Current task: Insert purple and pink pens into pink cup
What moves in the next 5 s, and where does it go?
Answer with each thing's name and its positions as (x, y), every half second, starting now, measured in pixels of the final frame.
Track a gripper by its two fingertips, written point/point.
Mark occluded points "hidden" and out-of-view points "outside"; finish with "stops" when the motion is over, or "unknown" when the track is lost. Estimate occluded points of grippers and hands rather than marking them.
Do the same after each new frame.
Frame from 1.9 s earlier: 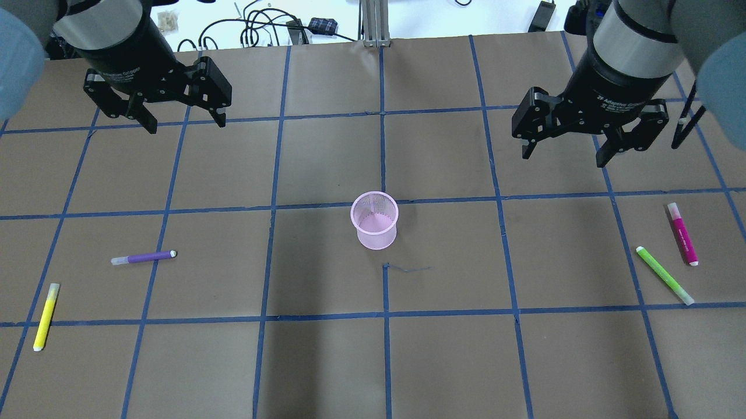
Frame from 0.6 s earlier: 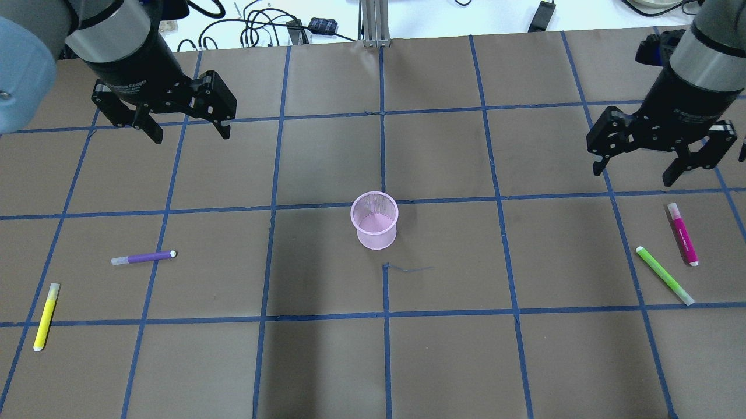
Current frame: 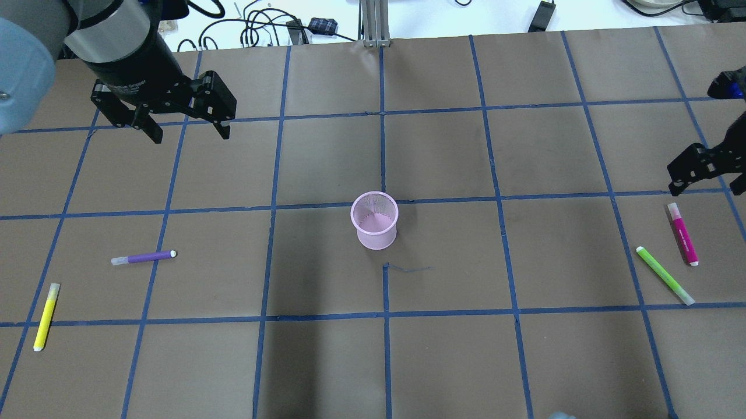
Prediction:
pink pen: (683, 234) (683, 234) (683, 234) (683, 234) (684, 234) (688, 234) (698, 227) (702, 203) (598, 167) (469, 152) (400, 155)
robot's left gripper: (164, 139)/(226, 134) (164, 139)/(225, 134) (164, 138)/(225, 134) (164, 138)/(225, 133) (164, 138)/(225, 133) (164, 141)/(225, 136) (145, 164)/(201, 167) (135, 191)/(179, 211) (140, 209)/(179, 230) (129, 220)/(158, 245) (135, 232)/(164, 257)
robot's right gripper: (674, 190)/(731, 190) (699, 206)/outside (683, 223)/(731, 225) (680, 233)/(725, 235) (675, 243)/(715, 245) (683, 249)/(706, 250) (693, 249)/(702, 249) (706, 222)/(715, 222) (590, 179)/(598, 182) (447, 159)/(453, 165) (372, 150)/(377, 159)

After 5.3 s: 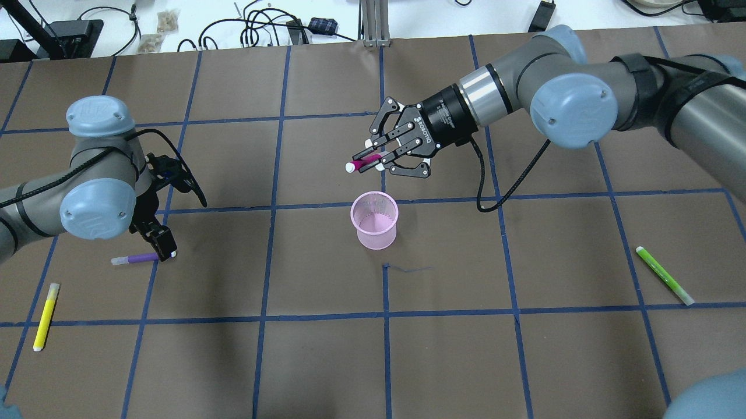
pink pen: (369, 158) (371, 191) (373, 208) (369, 214) (366, 219) (365, 221) (368, 215) stops
purple pen: (143, 257) (143, 257) (143, 257) (143, 257) (143, 257) (143, 257) (143, 257) (140, 256) (138, 265) (154, 246) (178, 214)
robot's left gripper: (138, 233)/(166, 258) (145, 236)/(171, 262) (154, 238)/(179, 263) (155, 239)/(180, 263) (150, 240)/(174, 264) (147, 243)/(172, 266) (151, 247)/(170, 264) (152, 245)/(168, 260) (158, 249)/(163, 254) (154, 240)/(159, 244) (175, 200)/(181, 204)
robot's right gripper: (354, 161)/(358, 170) (355, 190)/(359, 199) (362, 214)/(368, 221) (354, 217)/(359, 225) (351, 221)/(356, 229) (350, 224)/(355, 232) (346, 212)/(364, 241) (374, 181)/(400, 215) (443, 124)/(485, 154) (501, 112)/(555, 130) (514, 113)/(574, 118)

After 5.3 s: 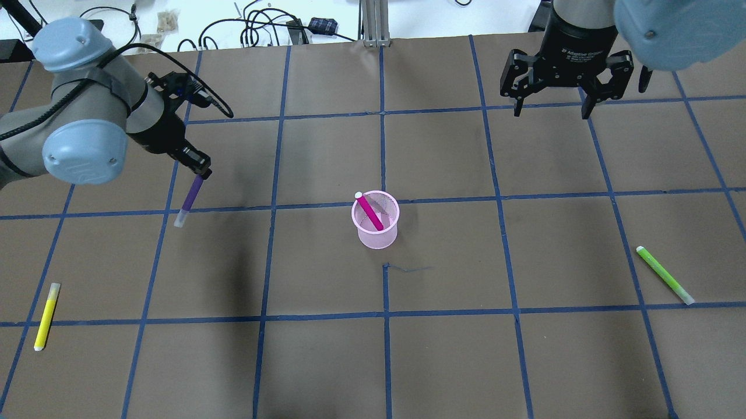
purple pen: (190, 198) (279, 169) (348, 162) (371, 187) (373, 196) (377, 203) (382, 210) stops
robot's left gripper: (201, 174)/(208, 177) (286, 138)/(293, 141) (356, 124)/(364, 126) (372, 153)/(381, 155) (374, 168)/(382, 169) (376, 171)/(384, 173) (370, 171)/(388, 175) (345, 150)/(384, 157) (254, 134)/(302, 142) (191, 138)/(247, 150) (188, 126)/(245, 134)
robot's right gripper: (519, 112)/(581, 115) (514, 115)/(576, 117) (506, 119)/(567, 123) (505, 121)/(566, 124) (505, 133)/(566, 137) (505, 138)/(566, 141) (504, 133)/(565, 136) (504, 132)/(564, 136) (506, 128)/(567, 132) stops

